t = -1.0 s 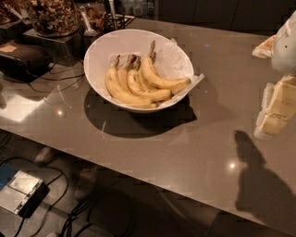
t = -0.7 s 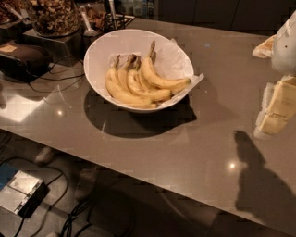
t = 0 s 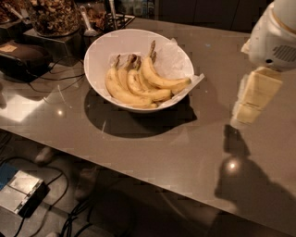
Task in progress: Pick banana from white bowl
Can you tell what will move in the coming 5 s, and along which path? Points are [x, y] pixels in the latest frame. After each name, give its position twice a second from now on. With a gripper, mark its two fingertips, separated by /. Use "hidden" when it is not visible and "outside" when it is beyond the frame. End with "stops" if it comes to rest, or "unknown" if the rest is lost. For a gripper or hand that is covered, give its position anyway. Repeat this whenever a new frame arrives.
robot gripper: [237, 126]/[242, 51] [215, 117]/[229, 49] [211, 115]/[227, 49] [177, 107]/[197, 48] [173, 105]/[194, 48] [158, 96]/[184, 48] [151, 89]/[181, 50] [152, 85]/[180, 57] [156, 82]/[177, 64] [152, 83]/[170, 67] [150, 85]/[167, 69]

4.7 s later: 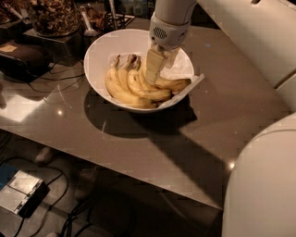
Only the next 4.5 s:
yellow banana: [160, 76] [160, 76] [160, 76] [160, 76] [159, 75] [159, 72] [162, 68] [166, 63] [178, 65] [195, 71]
robot gripper: [150, 83]/[168, 68] [149, 85]/[167, 70] [150, 87]/[164, 74] [151, 87]/[162, 78] [151, 85]/[161, 77] [151, 83]/[160, 75] [154, 79]/[164, 70] [159, 76]/[169, 65] [172, 78]/[181, 66] [188, 84]/[198, 71]

